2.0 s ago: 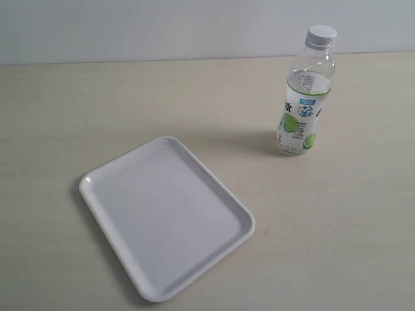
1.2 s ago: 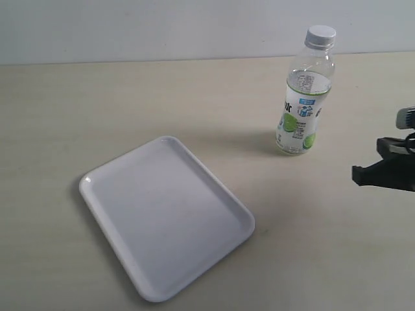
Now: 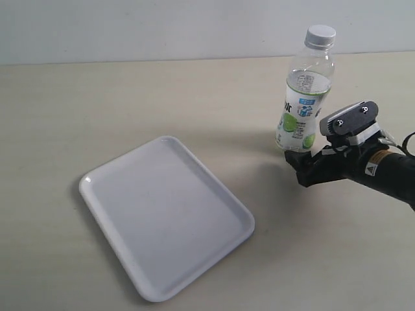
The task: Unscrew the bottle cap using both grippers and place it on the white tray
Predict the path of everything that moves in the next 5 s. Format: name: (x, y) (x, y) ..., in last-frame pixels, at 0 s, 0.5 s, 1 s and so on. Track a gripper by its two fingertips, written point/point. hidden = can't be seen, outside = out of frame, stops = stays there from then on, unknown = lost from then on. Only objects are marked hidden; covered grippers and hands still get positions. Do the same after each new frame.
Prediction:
clear plastic bottle with lime label: (306, 97) (306, 97) (306, 97) (308, 97) (310, 96) (306, 96) (296, 98) (293, 101) (290, 102) stops
white bottle cap: (322, 36) (322, 36) (322, 36) (324, 35) (328, 33) (319, 35) (301, 40) (295, 44) (292, 46) (290, 47) (286, 51)
robot's left gripper: outside outside outside outside outside outside outside outside outside outside (187, 22)/(187, 22)
robot's right gripper: (286, 153)/(326, 127) (278, 135)/(317, 109) (272, 124)/(311, 97) (270, 118)/(309, 93) (275, 114)/(303, 99) (274, 115)/(301, 96) (269, 123)/(293, 100) (266, 127)/(288, 101) (265, 129)/(287, 102) stops

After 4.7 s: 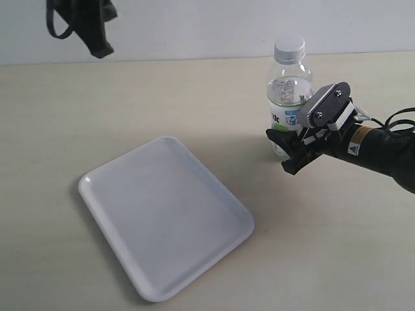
white bottle cap: (289, 48) (284, 52) (281, 55) (280, 57) (280, 57) (280, 58) (277, 58) (274, 59) (276, 58) (277, 57) (278, 56)
robot's left gripper: (113, 17)/(113, 18) (226, 34)/(226, 35) (258, 25)/(268, 53) (269, 46)/(281, 80) (275, 39)/(288, 73) (275, 46)/(287, 78) (276, 49)/(287, 75) (264, 59)/(293, 66) (258, 50)/(305, 72) (281, 14)/(284, 71) (285, 28)/(276, 84)

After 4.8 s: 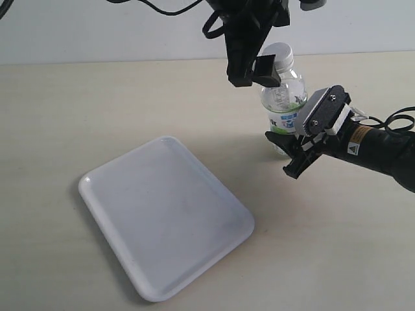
white bottle cap: (278, 56) (278, 56) (273, 62) (273, 63) (274, 62) stops
robot's left gripper: (284, 28)/(275, 85) (284, 33)/(277, 79) (280, 44)/(272, 87) (277, 53)/(272, 83) (264, 59)/(290, 71) (263, 61)/(295, 63) (262, 60)/(301, 63) (246, 16)/(278, 38) (274, 31)/(261, 70) (282, 41)/(270, 79) (281, 44)/(270, 82)

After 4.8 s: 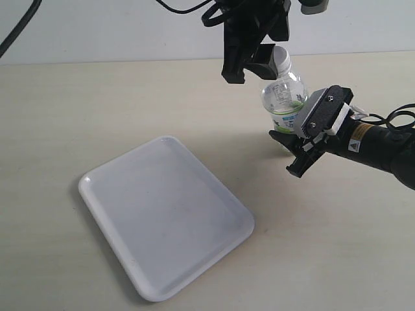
clear plastic bottle with lime label: (286, 104) (286, 104) (286, 104) (286, 104) (288, 102) (292, 94) (293, 90) (282, 100) (284, 101) (284, 100) (279, 103)
white bottle cap: (274, 60) (274, 61) (274, 62) (275, 55) (268, 50) (230, 62) (197, 105) (174, 155) (163, 191) (161, 197) (161, 196)
robot's left gripper: (282, 41)/(271, 79) (281, 46)/(270, 81) (279, 48)/(272, 77) (268, 49)/(284, 70) (260, 25)/(285, 40) (218, 14)/(238, 37) (188, 81)/(204, 104) (168, 146)/(182, 170) (153, 182)/(163, 207) (160, 184)/(170, 208) (155, 176)/(174, 217)
robot's right gripper: (270, 130)/(288, 99) (270, 130)/(288, 99) (270, 130)/(287, 99) (270, 130)/(287, 99) (270, 128)/(290, 98) (265, 120)/(289, 97) (261, 119)/(285, 97) (249, 132)/(269, 107) (251, 133)/(272, 108) (251, 132)/(272, 107) (247, 130)/(276, 99)

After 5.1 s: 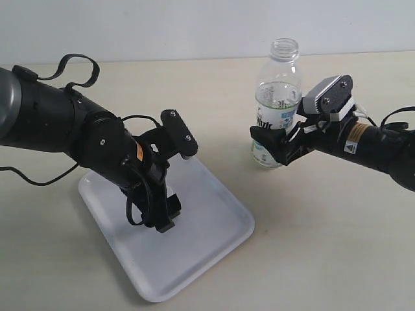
robot's left gripper: (155, 176)/(174, 217) (155, 177)/(174, 217) (155, 177)/(174, 218) (149, 161)/(170, 204) (127, 55)/(176, 90) (110, 39)/(159, 65) (65, 23)/(65, 24) outside outside stops
robot's right gripper: (246, 130)/(280, 95) (245, 114)/(283, 75) (244, 41)/outside outside outside outside outside outside outside outside outside

